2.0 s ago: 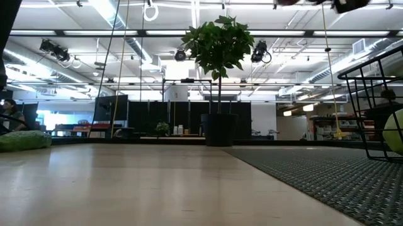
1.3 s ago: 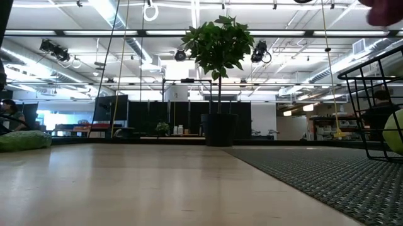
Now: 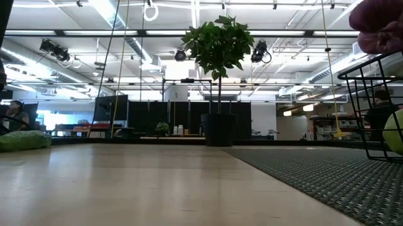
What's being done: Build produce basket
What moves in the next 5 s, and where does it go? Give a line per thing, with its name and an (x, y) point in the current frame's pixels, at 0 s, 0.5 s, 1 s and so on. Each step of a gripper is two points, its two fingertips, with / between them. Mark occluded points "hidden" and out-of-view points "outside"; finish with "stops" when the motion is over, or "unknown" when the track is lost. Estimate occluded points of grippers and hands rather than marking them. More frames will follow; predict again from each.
green cucumber: (20, 141) (20, 141) (20, 141) (20, 141) (20, 141) (20, 141) (21, 141) (23, 141) (68, 122) (140, 91) hidden
purple garlic string: (379, 25) (386, 26) (397, 28) (393, 30) (389, 31) stops
robot's left gripper: outside outside outside outside (153, 16)/(159, 10) (88, 73)/(104, 74) (33, 109)/(60, 117) (17, 125)/(44, 135) (31, 143)/(54, 151) (121, 116)/(133, 115) outside

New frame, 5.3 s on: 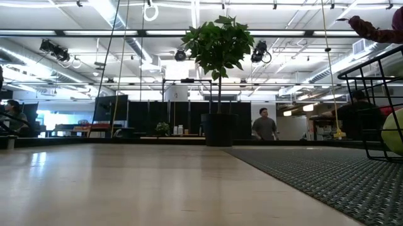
green cucumber: hidden hidden hidden hidden hidden hidden (317, 1) (388, 1) hidden (387, 14) (356, 92)

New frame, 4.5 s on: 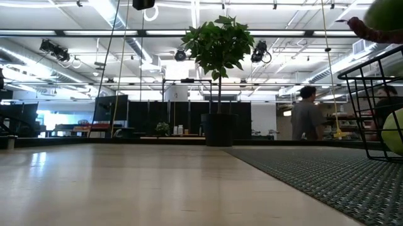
green cucumber: (387, 14) (353, 98) (333, 154) (335, 154) (336, 154) stops
robot's right gripper: outside outside outside/(321, 11) (253, 6)/(270, 34) (286, 25)/(307, 51) (276, 76)/(307, 103) (278, 121)/(310, 137) (259, 139)/(293, 156) (267, 145)/(297, 156) (281, 152)/(308, 156) (275, 150)/(304, 155)

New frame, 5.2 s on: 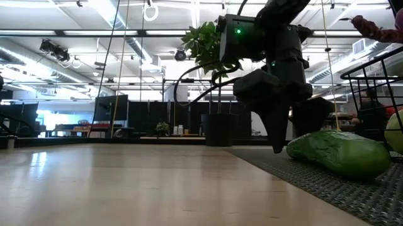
green cucumber: (339, 154) (349, 152) (359, 150) (365, 149) (366, 149) (369, 149) (367, 137) (352, 83) (367, 54) (381, 24) (352, 35)
robot's right gripper: (278, 150)/(306, 155) (312, 143)/(333, 149) (314, 136)/(321, 139) (301, 99)/(311, 108) (309, 128)/(329, 137) (332, 149)/(346, 154) (326, 153)/(332, 154) (277, 83)/(283, 89) (308, 1)/(314, 9) (348, 40)/(355, 43) (317, 25)/(323, 28)

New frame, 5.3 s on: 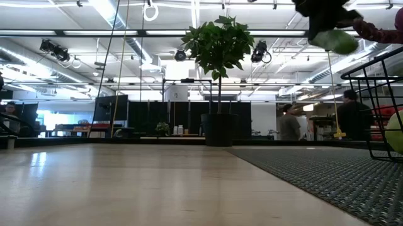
green cucumber: (335, 41) (354, 50) (358, 58) (371, 56) (383, 56) (387, 61) (384, 64) (380, 65) stops
purple garlic string: (390, 31) (392, 27) (391, 28) (393, 24) (394, 21) (396, 24) (397, 17) (398, 11) stops
black wire basket: (382, 105) (382, 105) (382, 105) (386, 105) (389, 105) stops
robot's right gripper: (313, 39)/(317, 42) (317, 50)/(320, 52) (319, 46)/(322, 47) (330, 34)/(334, 36) (357, 49)/(363, 50) (367, 62)/(373, 62) (356, 60)/(372, 57) (308, 34)/(319, 39) (260, 63)/(267, 72) (254, 127)/(263, 128) (267, 151)/(275, 148)

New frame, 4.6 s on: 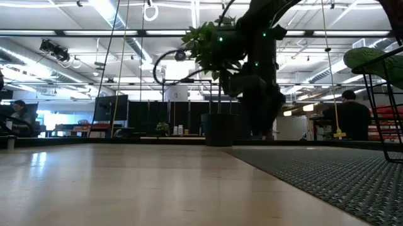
green cucumber: (380, 65) (380, 65) (385, 64) (385, 64) (385, 64) (385, 64) (379, 68) (373, 72) (380, 67) (382, 64) (382, 64)
purple garlic string: (398, 11) (398, 11) hidden hidden hidden hidden hidden (391, 21) (396, 13) (399, 6) (399, 6)
black wire basket: (390, 105) (390, 105) (395, 104) (395, 104) (395, 104) (395, 104) (388, 104) (380, 104) (388, 104) (392, 104) (392, 104)
gray woven placemat: (344, 173) (344, 173) (346, 170) (346, 170) (346, 170) (346, 170) (340, 173) (332, 178) (339, 176) (343, 174) (343, 174)
robot's right gripper: (256, 132)/(265, 133) (272, 151)/(280, 148) (289, 156)/(299, 153) (273, 129)/(283, 128) (249, 129)/(264, 133) (272, 134)/(284, 138) (251, 148)/(271, 154) (234, 145)/(256, 152) (247, 153)/(272, 159) (239, 145)/(264, 153) (266, 129)/(282, 135)

